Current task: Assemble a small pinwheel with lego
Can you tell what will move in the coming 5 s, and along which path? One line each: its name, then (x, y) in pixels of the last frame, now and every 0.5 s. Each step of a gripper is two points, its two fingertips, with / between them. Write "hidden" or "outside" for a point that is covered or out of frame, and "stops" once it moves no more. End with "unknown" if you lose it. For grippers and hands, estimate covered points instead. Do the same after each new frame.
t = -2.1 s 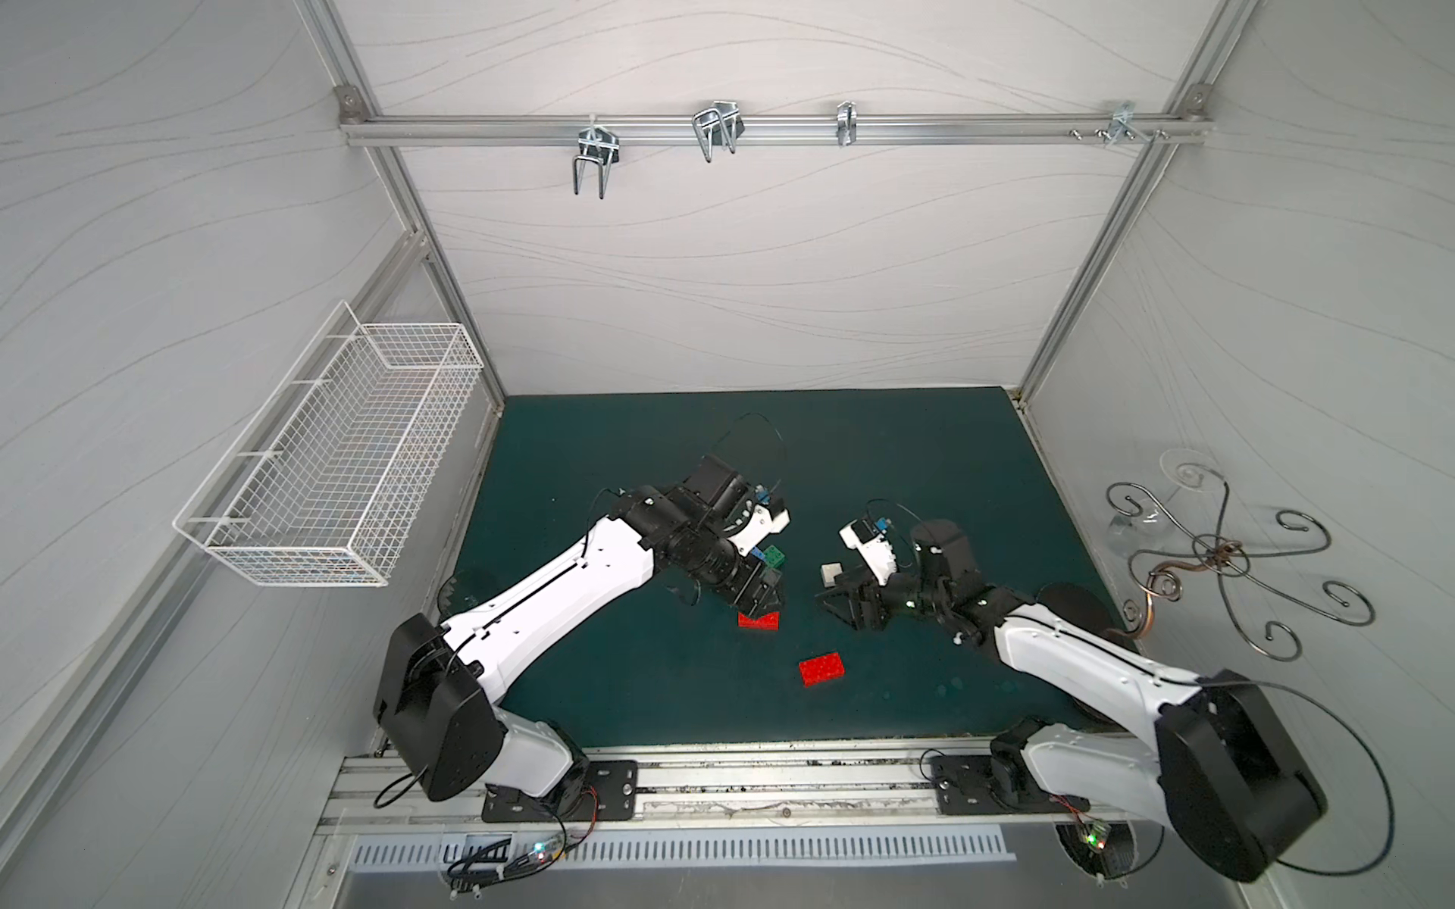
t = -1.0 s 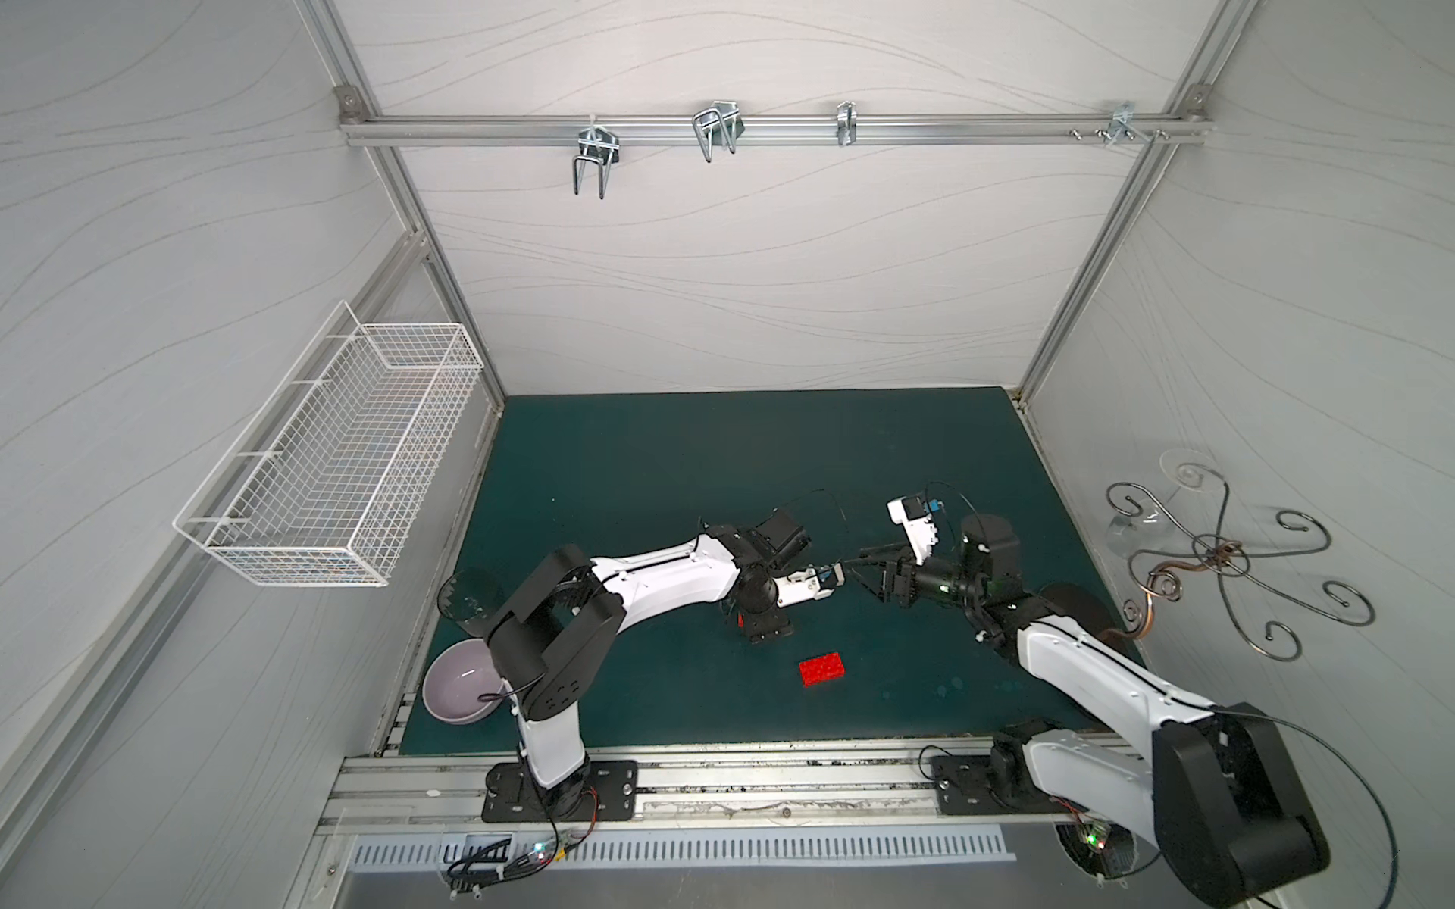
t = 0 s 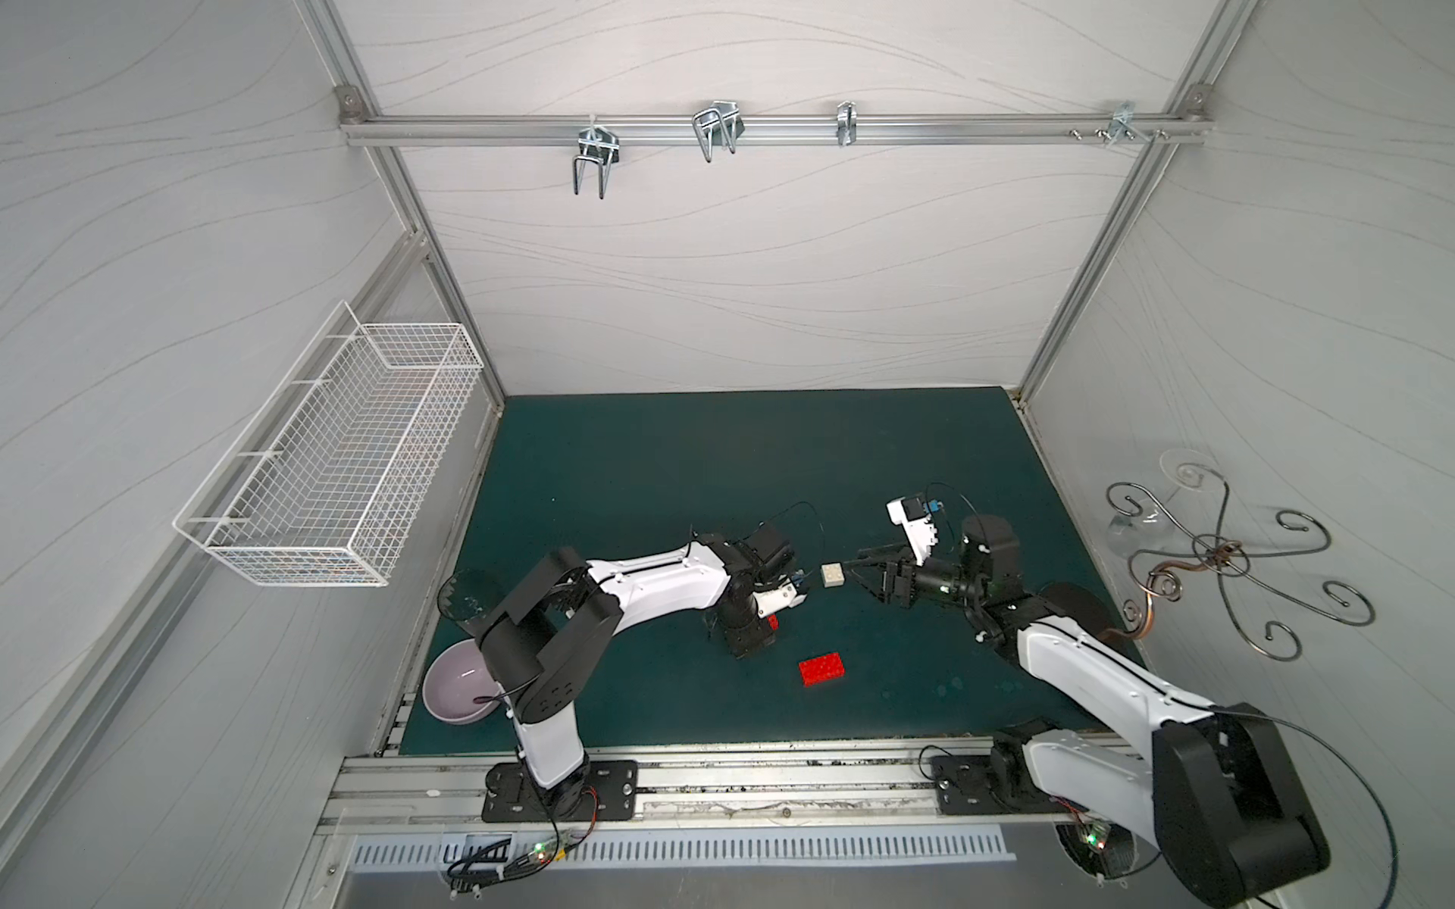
red lego brick: (762, 623) (762, 623) (762, 623) (763, 622) (767, 621) (766, 620) (740, 616) (728, 614) (737, 612) stops
left gripper: (746, 639)/(771, 634) (739, 636)/(764, 629) (739, 636)/(764, 629) (741, 636)/(766, 629) (745, 636)/(770, 629) (743, 636)/(768, 629) (717, 633)/(741, 627) (705, 633)/(729, 624) (714, 635)/(739, 621) stops
right gripper: (846, 564)/(862, 582) (843, 564)/(859, 582) (843, 564)/(858, 582) (841, 564)/(857, 582) (840, 565)/(856, 583) (832, 569)/(850, 588) (799, 585)/(824, 606) (771, 615)/(803, 634) (757, 647)/(793, 661) (751, 641)/(787, 654) (746, 634)/(780, 648)

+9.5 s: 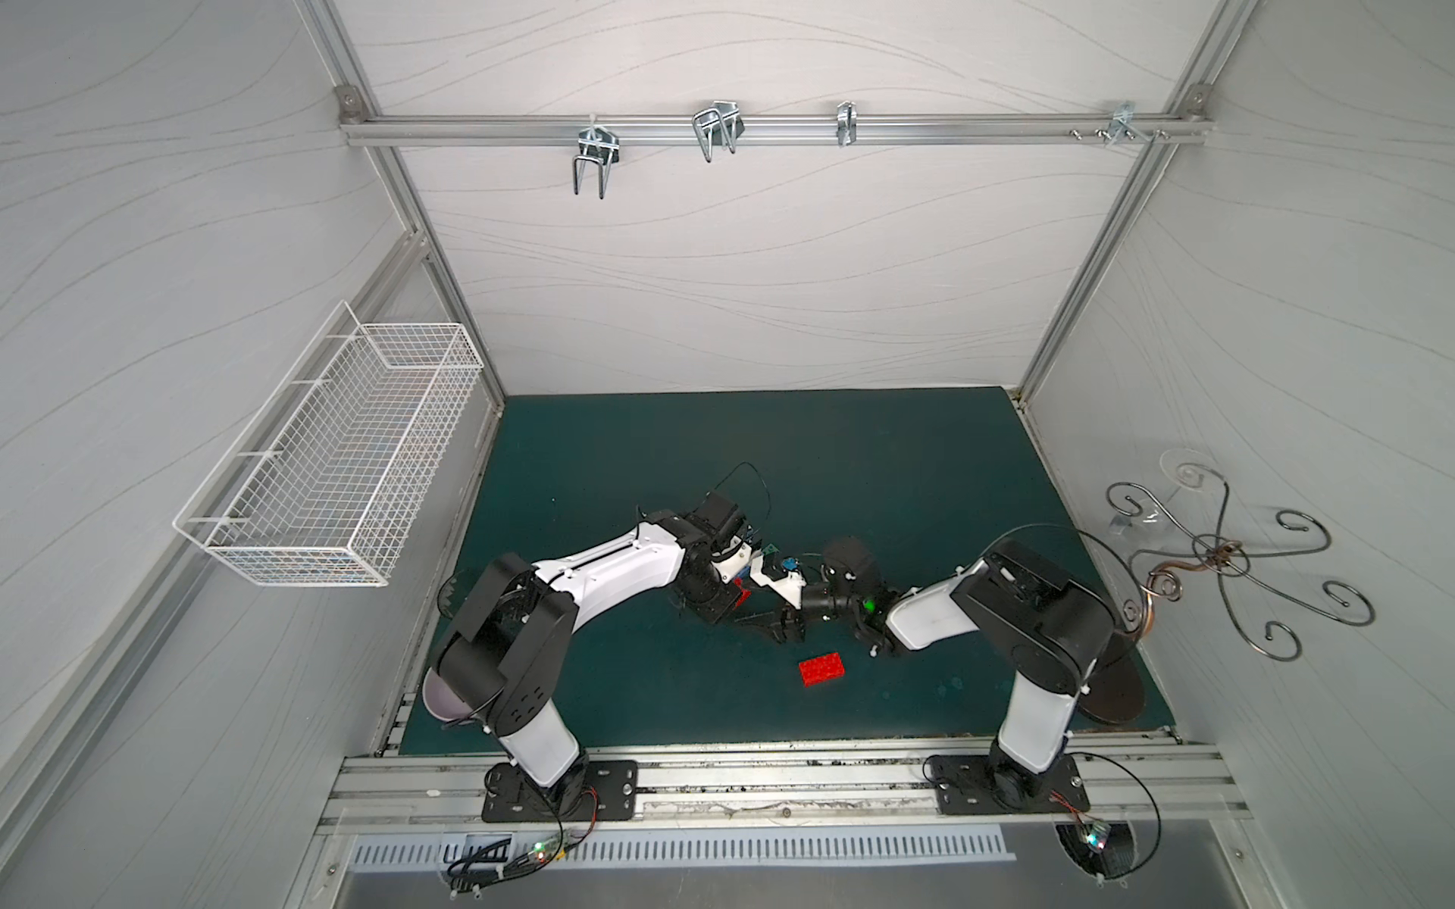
left gripper: (716, 616)/(739, 602) (715, 615)/(738, 602) (714, 614)/(737, 602) (715, 614)/(738, 603) (718, 616)/(741, 604) (716, 623)/(739, 609) (725, 629)/(743, 604) (731, 610)/(748, 578) (739, 602)/(752, 573) (730, 615)/(740, 586) (723, 606)/(730, 572)
right gripper: (737, 618)/(771, 634) (733, 613)/(766, 629) (729, 609)/(761, 625) (728, 606)/(760, 623) (730, 604)/(762, 623) (727, 607)/(759, 625) (732, 607)/(764, 627) (762, 605)/(791, 628) (812, 641)/(829, 666) (825, 658)/(822, 693) (814, 649)/(815, 683)

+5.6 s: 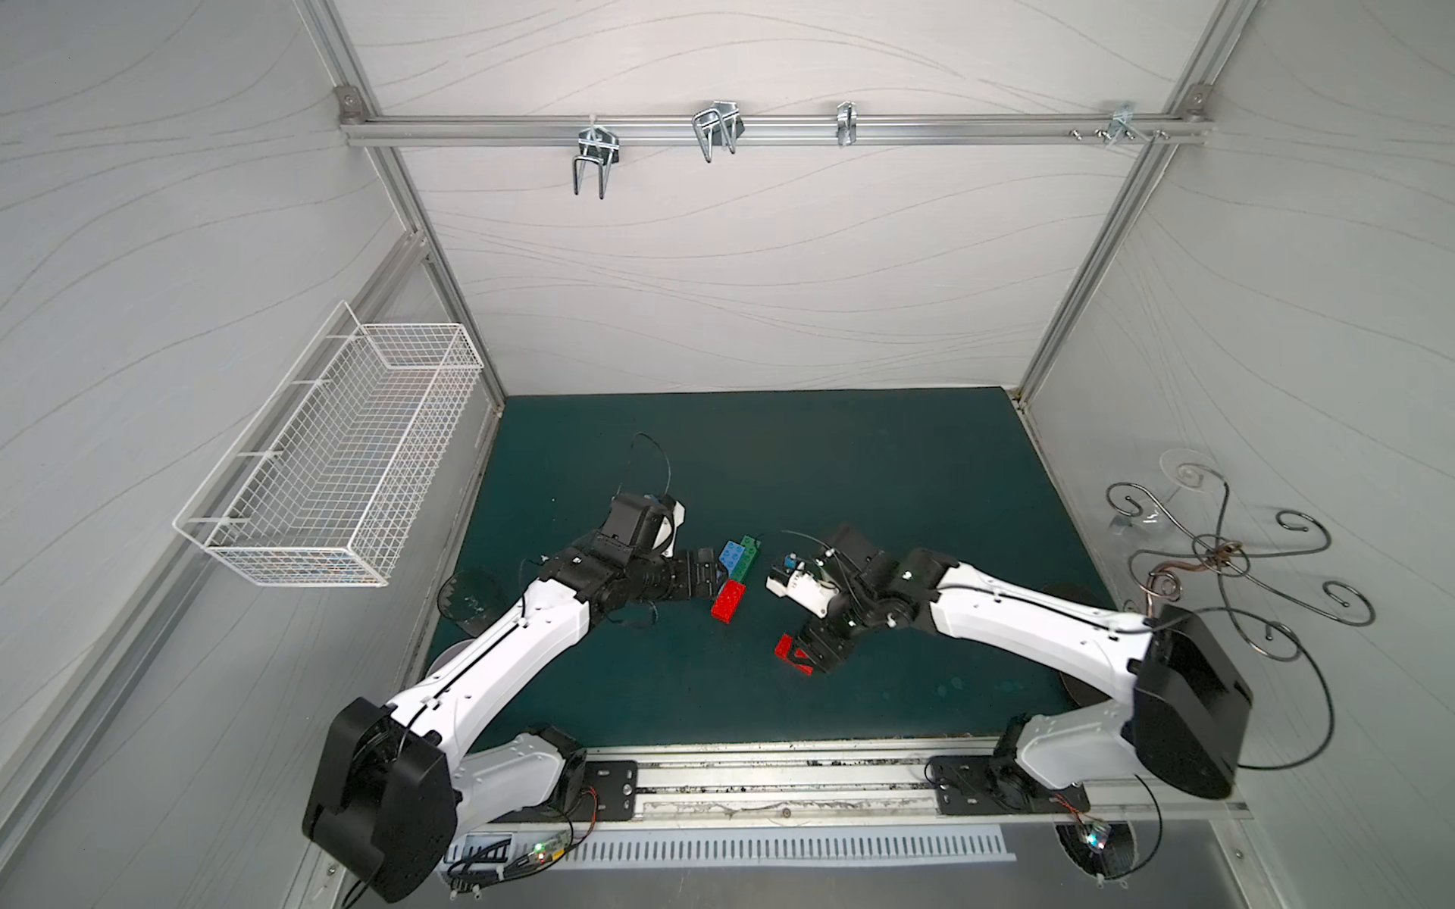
red lego brick: (796, 654) (795, 652) (793, 652) (793, 652) (793, 654) (784, 638) (769, 610) (761, 592) stops
left gripper: (716, 595)/(718, 557) (717, 594)/(719, 558) (713, 595)/(712, 563) (722, 590)/(716, 559) (728, 573)/(729, 546) (722, 567)/(727, 541) (710, 568)/(714, 541) (707, 576)/(712, 544) stops
right gripper: (800, 639)/(807, 670) (810, 643)/(809, 670) (803, 643)/(798, 676) (803, 641)/(798, 672) (803, 641)/(798, 671) (792, 626)/(792, 656) (774, 602)/(782, 632) (760, 585)/(770, 614) (752, 577)/(765, 602) stops

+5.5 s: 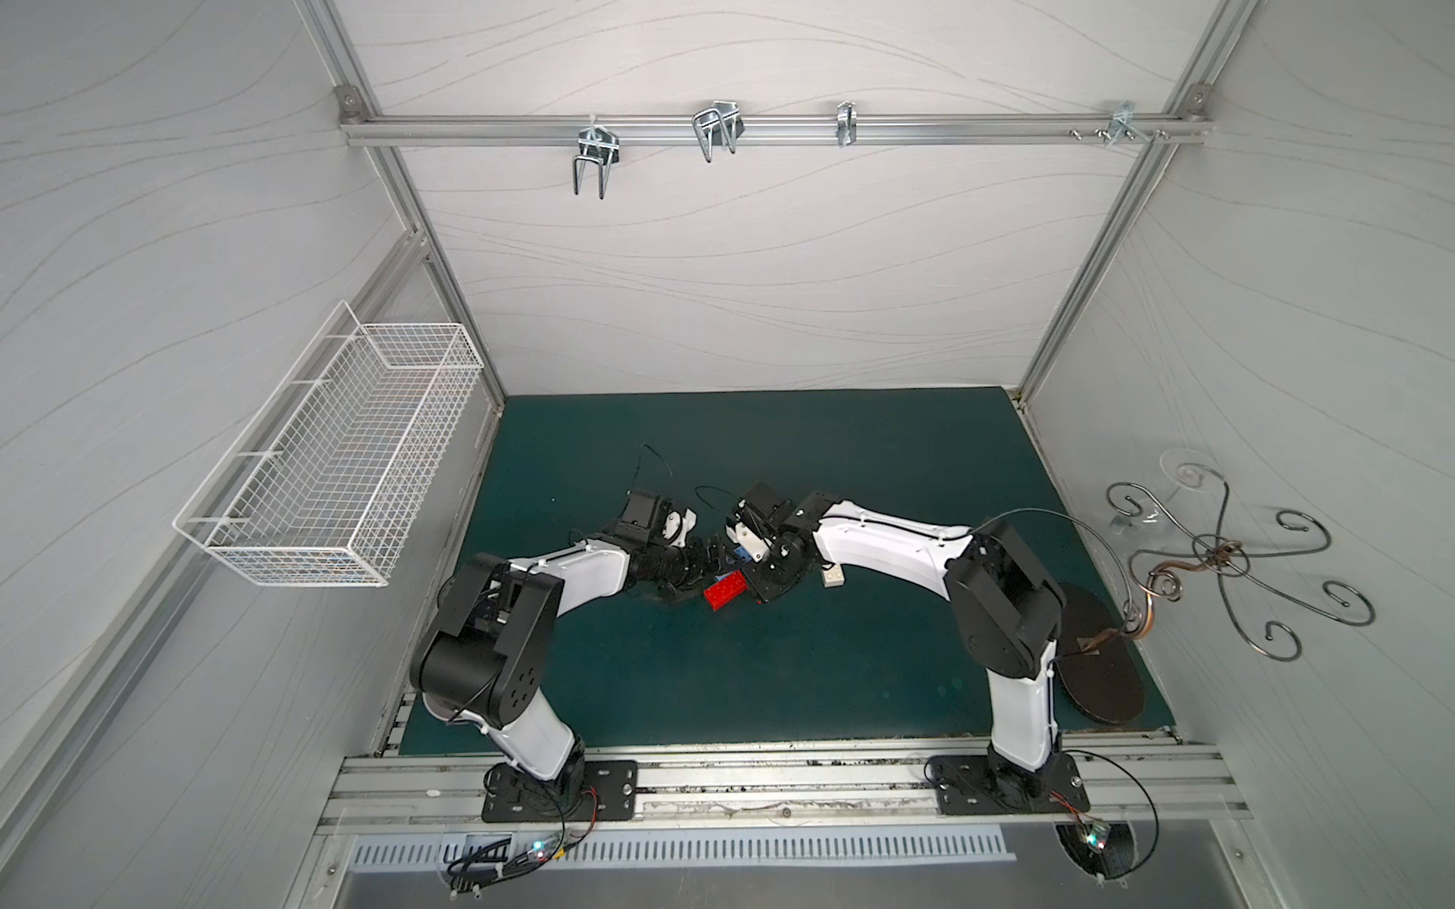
small white lego brick: (832, 575) (832, 575) (832, 575) (832, 575) (832, 575) (832, 575) (832, 575) (832, 575) (832, 575) (832, 575) (796, 558)
right gripper: (748, 575)/(762, 600) (746, 575)/(759, 600) (746, 575)/(759, 600) (746, 575)/(759, 600) (746, 575)/(759, 600) (746, 575)/(759, 600) (746, 575)/(760, 600) (750, 571)/(767, 597) (819, 556)/(839, 560) (821, 570)/(843, 573) (786, 552)/(808, 557)

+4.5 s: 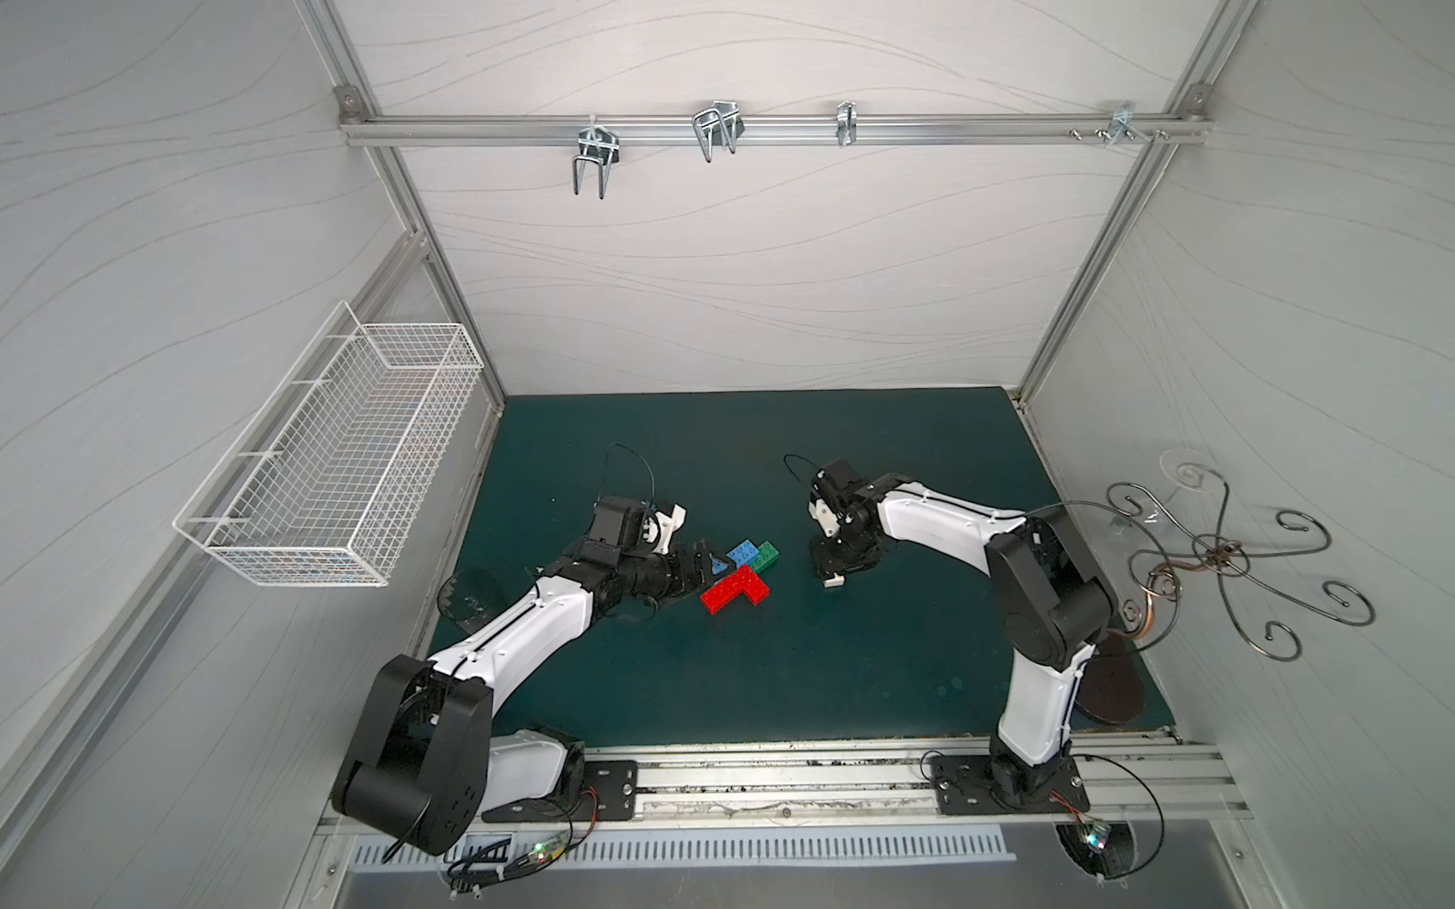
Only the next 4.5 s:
small white lego brick: (832, 575) (800, 559) (749, 544) (736, 576) (732, 572) stops
left gripper: (709, 582)/(721, 554) (696, 584)/(711, 553) (678, 585)/(698, 548) stops
right gripper: (821, 570)/(843, 573) (790, 554)/(812, 559) (740, 538)/(761, 546) (727, 570)/(747, 574) stops

